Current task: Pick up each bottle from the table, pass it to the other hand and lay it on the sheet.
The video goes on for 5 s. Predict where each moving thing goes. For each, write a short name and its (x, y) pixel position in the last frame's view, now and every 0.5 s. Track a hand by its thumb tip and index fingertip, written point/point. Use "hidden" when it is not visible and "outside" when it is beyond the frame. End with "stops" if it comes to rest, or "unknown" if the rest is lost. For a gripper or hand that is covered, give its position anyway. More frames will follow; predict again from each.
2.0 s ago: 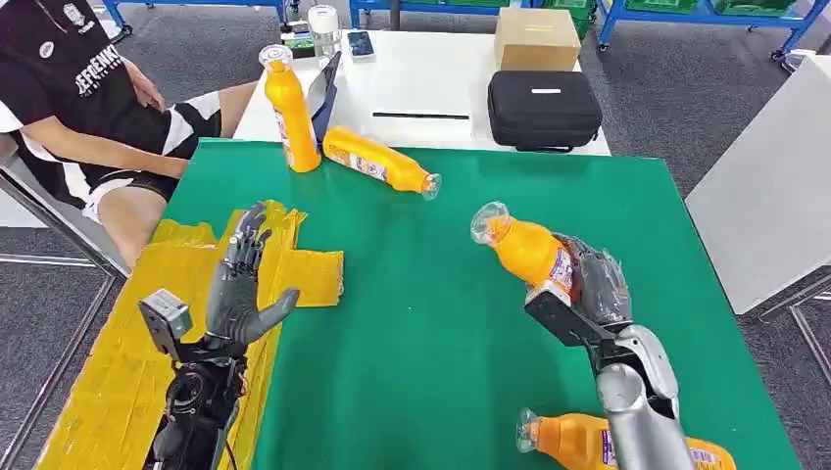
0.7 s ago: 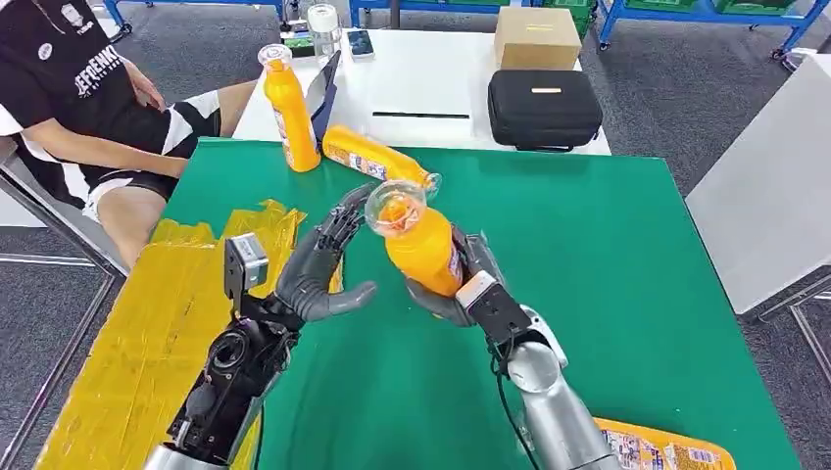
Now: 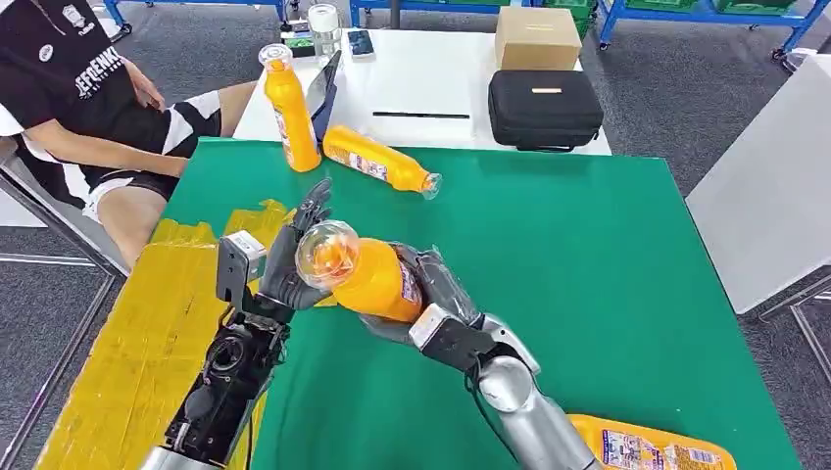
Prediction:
orange bottle with clear cap: (370, 277) (367, 282) (431, 249) (486, 219) (414, 235) (393, 239) (378, 242) (345, 263) (331, 267) (323, 263) (315, 259)
left robot hand: (343, 278)/(330, 179) (338, 282)/(321, 179) (356, 287)/(334, 185) (373, 293)/(348, 191) (385, 299)/(362, 197) (388, 297)/(365, 197) (383, 294)/(367, 192) (379, 299)/(372, 203) (371, 300)/(365, 208) (358, 288)/(349, 214) (345, 276)/(332, 220)
right robot hand: (361, 314)/(392, 245) (357, 321)/(388, 248) (411, 279)/(457, 227) (459, 242)/(517, 208) (402, 264)/(440, 213) (384, 271)/(417, 214) (372, 276)/(400, 212) (352, 297)/(360, 226) (340, 302)/(343, 232) (335, 310)/(338, 230) (329, 318)/(333, 228)

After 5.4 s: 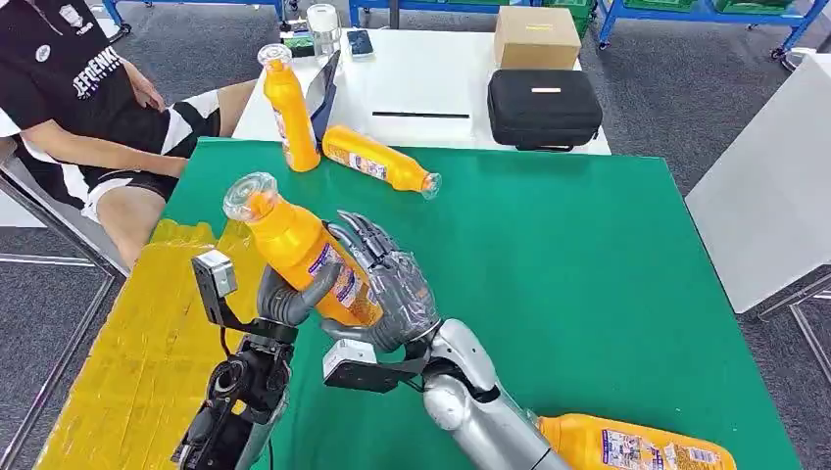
orange bottle with clear cap: (309, 256) (303, 254) (273, 234) (253, 224) (244, 252) (253, 271) (261, 266) (263, 259) (263, 260) (265, 257) (271, 240)
left robot hand: (335, 266)/(319, 225) (328, 263)/(315, 223) (307, 245)/(270, 211) (284, 247)/(255, 195) (270, 275)/(261, 218) (275, 294)/(272, 239) (279, 300)/(273, 240) (284, 291)/(276, 232) (269, 293)/(262, 222) (248, 305)/(241, 214) (260, 306)/(253, 220)
right robot hand: (325, 325)/(328, 226) (326, 322)/(334, 224) (335, 314)/(351, 217) (364, 297)/(400, 196) (419, 275)/(480, 179) (421, 280)/(480, 184) (422, 281)/(480, 186) (424, 284)/(479, 191) (454, 323)/(484, 234) (497, 372)/(495, 288) (512, 373)/(517, 292)
human hand on the right: (192, 160)/(200, 170) (192, 160)/(200, 170) (192, 160)/(200, 170) (192, 160)/(200, 170) (192, 160)/(200, 170) (192, 160)/(200, 170) (192, 160)/(200, 170) (192, 160)/(200, 170) (179, 143)/(189, 151) (165, 122)/(177, 127) (178, 129)/(193, 136)

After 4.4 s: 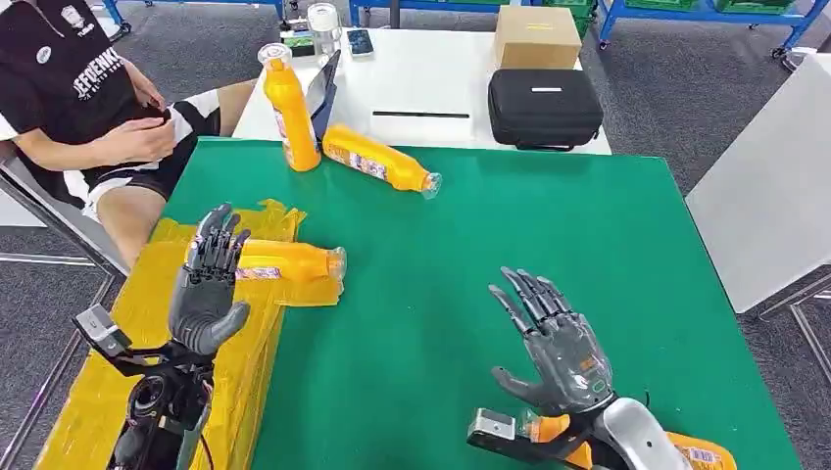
orange bottle with clear cap: (264, 261) (270, 243) (277, 226) (284, 209) (292, 193) (300, 177) stops
orange bottle with clear cap: (630, 447) (630, 447) (630, 447) (630, 447) (630, 447) (630, 447) (630, 447) (649, 452) (654, 454) (640, 447) (614, 425)
left robot hand: (245, 305)/(239, 213) (257, 306)/(250, 218) (269, 307)/(262, 224) (279, 305)/(271, 225) (285, 299)/(277, 220) (291, 293)/(283, 214) (291, 297)/(283, 219) (286, 302)/(277, 226) (288, 303)/(276, 227) (290, 304)/(277, 229) (296, 303)/(280, 225)
right robot hand: (493, 371)/(491, 287) (509, 372)/(513, 291) (524, 373)/(535, 296) (518, 382)/(530, 303) (479, 401)/(487, 312) (440, 421)/(443, 322) (473, 460)/(471, 364) (535, 426)/(534, 354) (551, 415)/(553, 348) (559, 408)/(562, 365) (544, 381)/(548, 356)
human hand on the right: (162, 121)/(174, 125) (175, 128)/(189, 134) (188, 135)/(205, 144) (195, 142)/(212, 153) (194, 151)/(206, 161) (192, 160)/(200, 170) stops

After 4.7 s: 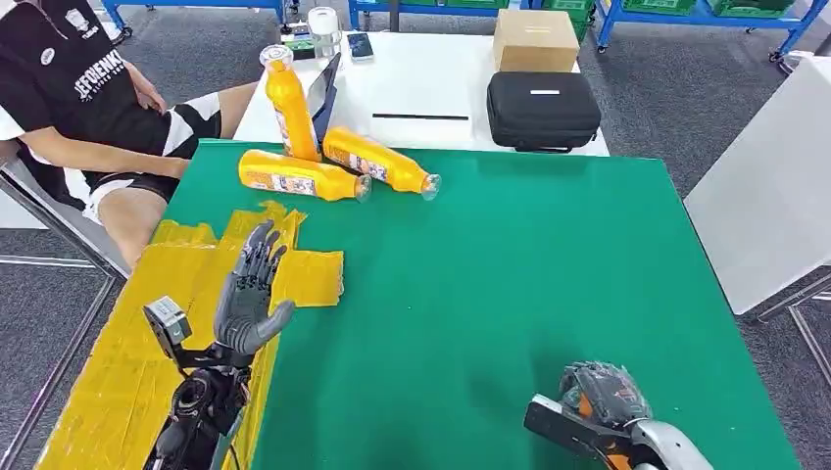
orange bottle with clear cap: (631, 441) (602, 415) (574, 388) (541, 361) (526, 333) (532, 308) (533, 307) (534, 305) (534, 305) (534, 305) (530, 295)
left robot hand: (291, 304)/(277, 229) (299, 303)/(283, 223) (306, 302)/(290, 218) (317, 298)/(303, 212) (324, 294)/(312, 210) (324, 292)/(310, 213) (313, 300)/(295, 224) (301, 309)/(286, 234) (306, 308)/(290, 234) (310, 306)/(295, 232) (317, 302)/(302, 226)
right robot hand: (564, 405)/(565, 378) (532, 364)/(538, 341) (500, 323)/(510, 305) (454, 318)/(449, 278) (424, 321)/(408, 260) (424, 326)/(411, 252) (463, 323)/(456, 246) (525, 339)/(539, 264) (552, 341)/(567, 279) (531, 334)/(541, 273) (522, 315)/(528, 269)

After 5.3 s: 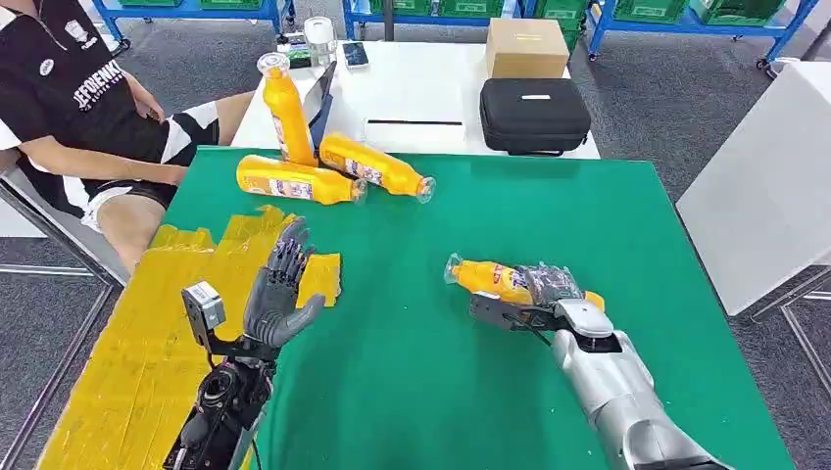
orange bottle with clear cap: (527, 288) (499, 264) (470, 239) (406, 242) (351, 267) (329, 282) (331, 283) (334, 280) (305, 264) (254, 256) (217, 258)
left robot hand: (321, 299)/(306, 222) (347, 303)/(332, 222) (373, 308)/(358, 222) (377, 294)/(360, 210) (363, 294)/(343, 203) (351, 298)/(333, 203) (350, 297)/(343, 238) (355, 292)/(350, 245) (346, 275)/(318, 233) (307, 269)/(281, 220) (283, 277)/(274, 234)
right robot hand: (517, 304)/(519, 267) (481, 283)/(506, 247) (445, 262)/(493, 226) (396, 283)/(426, 224) (357, 311)/(368, 243) (340, 323)/(344, 256) (339, 323)/(346, 259) (343, 321)/(353, 257) (364, 324)/(389, 236) (400, 312)/(442, 220) (428, 306)/(477, 215)

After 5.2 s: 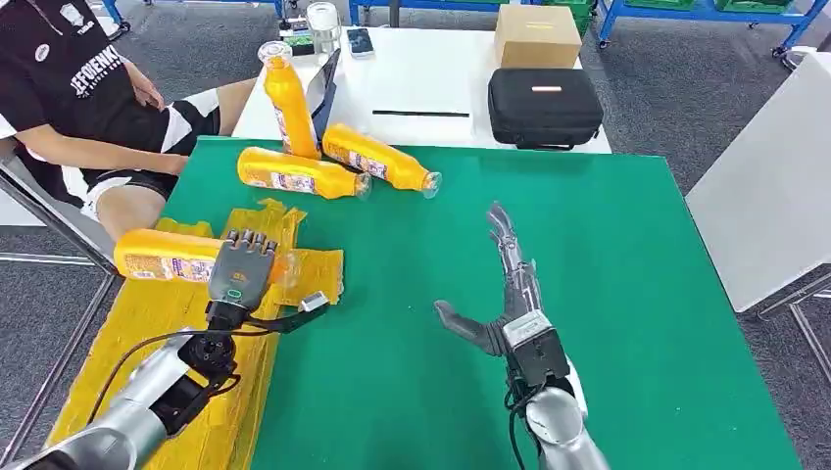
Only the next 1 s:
orange bottle with clear cap: (204, 260) (219, 279) (260, 257)
left robot hand: (277, 282)/(274, 241) (282, 302)/(286, 264) (306, 300)/(296, 229)

